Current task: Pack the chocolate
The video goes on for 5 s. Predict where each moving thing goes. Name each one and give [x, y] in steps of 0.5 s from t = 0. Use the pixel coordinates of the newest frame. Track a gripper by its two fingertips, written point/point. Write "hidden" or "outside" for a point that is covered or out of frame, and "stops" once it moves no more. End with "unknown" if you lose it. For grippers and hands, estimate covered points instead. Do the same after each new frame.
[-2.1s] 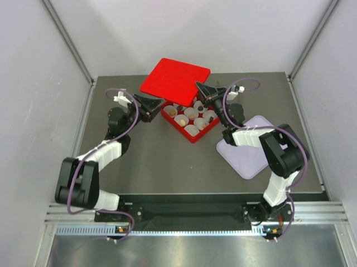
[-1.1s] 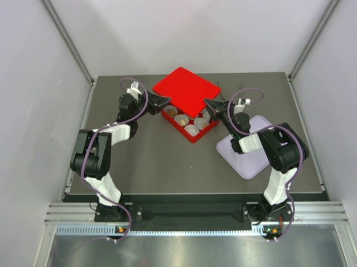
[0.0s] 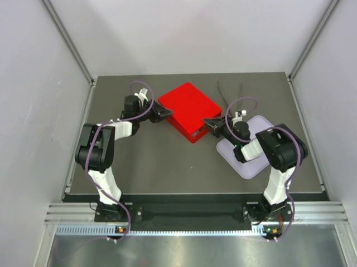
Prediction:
robot's left gripper: [171, 113]/[172, 112] [170, 116]/[171, 114] [167, 116]/[170, 114] [159, 116]/[163, 113] [161, 105]/[165, 102] [163, 104]/[167, 101] [164, 104]/[167, 101] [163, 99]/[166, 96] [162, 94]/[167, 93] [165, 101]/[168, 100] [163, 105]/[167, 104]
robot's right gripper: [203, 119]/[203, 120] [202, 121]/[202, 122] [202, 119]/[202, 120] [203, 118]/[203, 119] [205, 120]/[205, 120] [208, 120]/[208, 122] [213, 116]/[214, 119] [218, 125]/[219, 128] [219, 113]/[222, 118] [215, 119]/[219, 124] [212, 120]/[216, 125]

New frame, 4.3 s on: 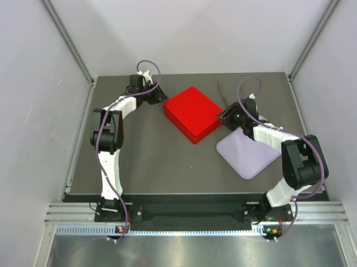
red square lid: [194, 111] [194, 111] [194, 112] [194, 112] [194, 112] [194, 112] [193, 113] [190, 113] [187, 113] stops
robot's left gripper: [164, 100]/[168, 98] [164, 106]/[167, 104] [162, 103]/[166, 101] [161, 101]/[166, 99] [162, 101]/[167, 99] [164, 103]/[168, 102] [165, 102]/[166, 102] [163, 103]/[164, 103] [158, 103]/[162, 102] [154, 102]/[159, 100] [158, 102]/[163, 101]
robot's right gripper: [216, 117]/[221, 122] [212, 120]/[217, 125] [211, 122]/[215, 126] [210, 123]/[213, 127] [209, 124]/[211, 127] [208, 125]/[211, 128] [207, 125]/[210, 128] [205, 127]/[207, 129] [201, 127]/[203, 129] [202, 130]/[205, 132] [205, 125]/[210, 128]

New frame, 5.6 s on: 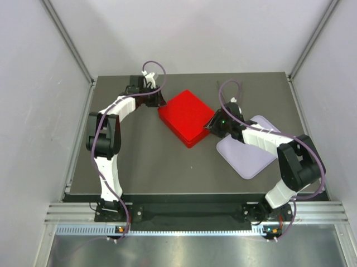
robot's left gripper: [163, 104]/[166, 104] [162, 105]/[166, 105] [160, 105]/[164, 105] [159, 106]/[163, 105] [162, 109]/[166, 108] [158, 107]/[167, 105] [153, 106]/[163, 103] [151, 119]/[160, 117] [146, 133]/[156, 132] [147, 131]/[158, 131] [155, 129]/[168, 134]
robot's right gripper: [204, 127]/[209, 131] [204, 130]/[205, 130] [203, 128]/[204, 129] [202, 129]/[202, 130] [207, 131]/[211, 135] [210, 125]/[211, 125] [183, 127]/[183, 127] [180, 128]/[180, 128] [176, 108]/[176, 108] [190, 98]/[198, 100] [226, 132]/[244, 131]

